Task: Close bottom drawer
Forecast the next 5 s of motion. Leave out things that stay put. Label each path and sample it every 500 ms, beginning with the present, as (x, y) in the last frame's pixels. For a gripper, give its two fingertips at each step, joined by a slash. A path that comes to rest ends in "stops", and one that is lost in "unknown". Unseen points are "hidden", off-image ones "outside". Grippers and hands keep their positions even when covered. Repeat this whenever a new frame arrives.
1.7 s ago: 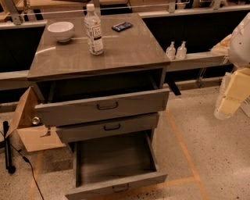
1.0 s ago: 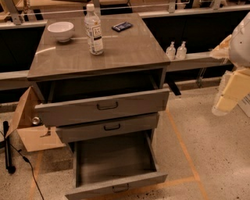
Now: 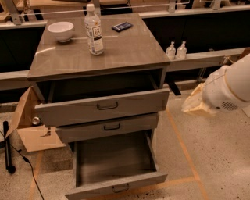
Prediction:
robot gripper: (183, 107)/(184, 111) (172, 123)/(173, 127) (161, 138)/(162, 143) (160, 138)/(161, 144) (154, 147)/(154, 152) (148, 154)/(148, 158) (148, 150)/(148, 154) (145, 152)/(145, 156) (142, 159)/(142, 163) (141, 164)/(141, 168) (141, 168)/(141, 172)

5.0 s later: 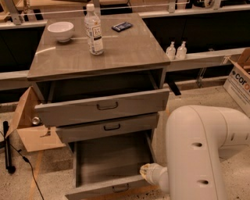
gray drawer with black handle: (115, 164) (115, 164) (115, 164) (115, 164) (115, 164) (115, 162) (114, 158) (113, 154) (112, 150) (112, 146) (111, 143)
robot gripper: (141, 168)/(141, 172) (145, 175)/(144, 179) (148, 181)/(148, 185) (146, 186)/(146, 189) (143, 185)/(142, 188) (140, 181)/(139, 184) (139, 173)/(137, 176) (136, 166)/(135, 169) (132, 160)/(131, 163) (130, 153)/(129, 156) (128, 148)/(127, 151)

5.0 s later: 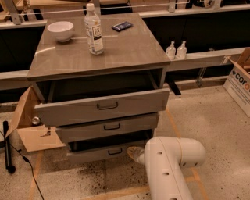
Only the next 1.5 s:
robot gripper: (128, 148)/(127, 151) (127, 145)/(126, 148) (126, 143)/(125, 146) (127, 147)/(126, 150)

